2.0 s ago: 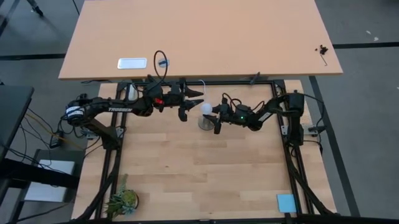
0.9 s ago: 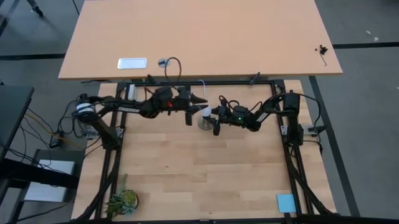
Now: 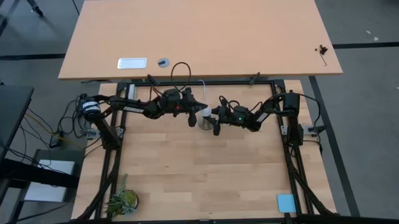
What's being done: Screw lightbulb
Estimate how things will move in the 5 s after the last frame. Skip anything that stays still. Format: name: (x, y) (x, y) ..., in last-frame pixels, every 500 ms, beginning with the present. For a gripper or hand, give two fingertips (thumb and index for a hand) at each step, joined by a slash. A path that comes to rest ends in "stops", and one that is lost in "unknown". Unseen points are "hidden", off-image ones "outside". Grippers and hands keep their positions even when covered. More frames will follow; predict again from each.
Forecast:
white lightbulb: (206, 111) (206, 111) (206, 111) (206, 111) (204, 111) (198, 108) hidden (164, 109) (165, 116) (175, 118) (184, 119)
robot's left gripper: (207, 106)/(207, 106) (207, 106)/(207, 106) (207, 106)/(207, 106) (208, 106)/(208, 106) (208, 107)/(208, 107) (201, 106)/(201, 106) (176, 99)/(176, 100) (165, 96)/(165, 96) (172, 110)/(172, 110) (179, 116)/(179, 116) (179, 111)/(179, 112)
robot's right gripper: (203, 116)/(205, 110) (203, 115)/(205, 108) (202, 116)/(206, 107) (202, 117)/(206, 107) (205, 117)/(209, 107) (207, 121)/(210, 112) (198, 126)/(200, 117) (189, 122)/(191, 113) (189, 126)/(191, 117) (190, 131)/(191, 122) (191, 132)/(191, 123)

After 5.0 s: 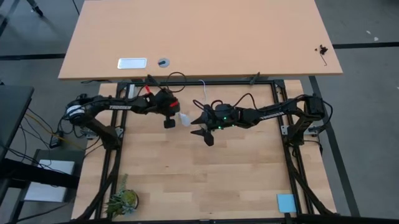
white lightbulb: (184, 119) (192, 111) (190, 100) (194, 95) (196, 95) (195, 93) (194, 91) (192, 89) (192, 88) (195, 88) (196, 88)
robot's left gripper: (179, 111)/(179, 112) (184, 113)/(184, 114) (187, 98)/(189, 103) (187, 98)/(190, 104) (190, 94)/(194, 100) (191, 95)/(193, 99) (191, 91)/(192, 93) (188, 93)/(188, 94) (184, 90)/(189, 94) (188, 87)/(192, 92) (190, 90)/(193, 94)
robot's right gripper: (191, 132)/(191, 123) (191, 132)/(191, 123) (191, 132)/(191, 124) (191, 132)/(191, 124) (191, 132)/(191, 124) (191, 132)/(191, 124) (191, 131)/(191, 123) (199, 125)/(198, 116) stops

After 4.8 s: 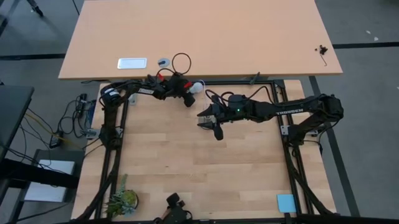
human hand: outside outside outside (158, 216)/(166, 207) (162, 209)/(170, 199) (171, 206)/(174, 198) (180, 204)/(178, 197) (178, 202)/(178, 195) (177, 202)/(178, 195) (178, 204)/(179, 198) (168, 212)/(173, 204)
robot's left gripper: (189, 89)/(193, 94) (191, 92)/(192, 94) (190, 87)/(190, 87) (187, 82)/(188, 84) (190, 90)/(190, 90) (188, 90)/(189, 93) (194, 86)/(194, 92) (194, 85)/(193, 92) (193, 86)/(192, 92) (194, 91)/(193, 97) (193, 86)/(193, 90)
robot's right gripper: (198, 125)/(197, 116) (198, 124)/(198, 115) (198, 121)/(198, 112) (199, 117)/(200, 108) stops

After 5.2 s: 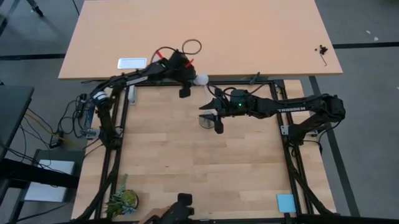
white lightbulb: (201, 80) (203, 77) (203, 93) (199, 101) (201, 109) (202, 110) (202, 110) (207, 106) (212, 106) (211, 108) (209, 108)
robot's left gripper: (195, 81)/(195, 85) (198, 80)/(198, 85) (202, 95)/(201, 100) (200, 105)/(199, 110) (202, 111)/(201, 116) (203, 112)/(202, 117) (203, 112)/(202, 118) (201, 108)/(200, 114) (201, 107)/(200, 112) stops
robot's right gripper: (199, 115)/(200, 109) (202, 115)/(203, 108) (204, 120)/(204, 113) (205, 116)/(207, 107) (203, 115)/(205, 103) (195, 117)/(198, 105) (196, 117)/(198, 105) (200, 112)/(203, 100) (206, 111)/(209, 101) (205, 111)/(208, 104) (203, 112)/(206, 105)

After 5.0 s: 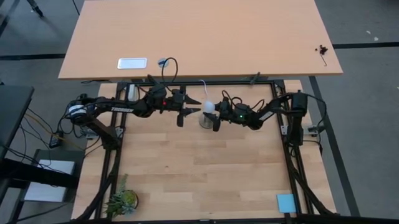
robot's left gripper: (201, 104)/(201, 109) (202, 103)/(202, 109) (206, 99)/(207, 104) (203, 98)/(204, 102) (206, 101)/(206, 101) (209, 105)/(209, 105) stops
robot's right gripper: (203, 112)/(206, 105) (203, 114)/(206, 107) (203, 115)/(206, 108) (203, 115)/(206, 108) (203, 115)/(206, 107) (203, 115)/(206, 107) (203, 116)/(206, 108) (203, 116)/(206, 107) (202, 117)/(206, 108) (202, 119)/(206, 110) (205, 121)/(209, 110)

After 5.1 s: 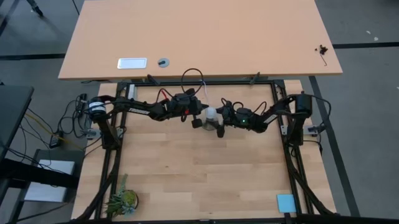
robot's left gripper: (208, 106)/(208, 106) (208, 105)/(208, 105) (207, 105)/(207, 105) (207, 106)/(207, 106) (205, 105)/(205, 105) (202, 111)/(202, 111) (202, 118)/(202, 118) (203, 120)/(203, 120) stops
robot's right gripper: (206, 121)/(210, 110) (216, 128)/(219, 116) (209, 112)/(211, 108) (207, 106)/(208, 106) (208, 107)/(208, 107) (208, 107)/(209, 107) (208, 107)/(208, 107) (208, 107)/(208, 107) (208, 107)/(208, 106) (205, 107)/(207, 103) (206, 105)/(209, 100)

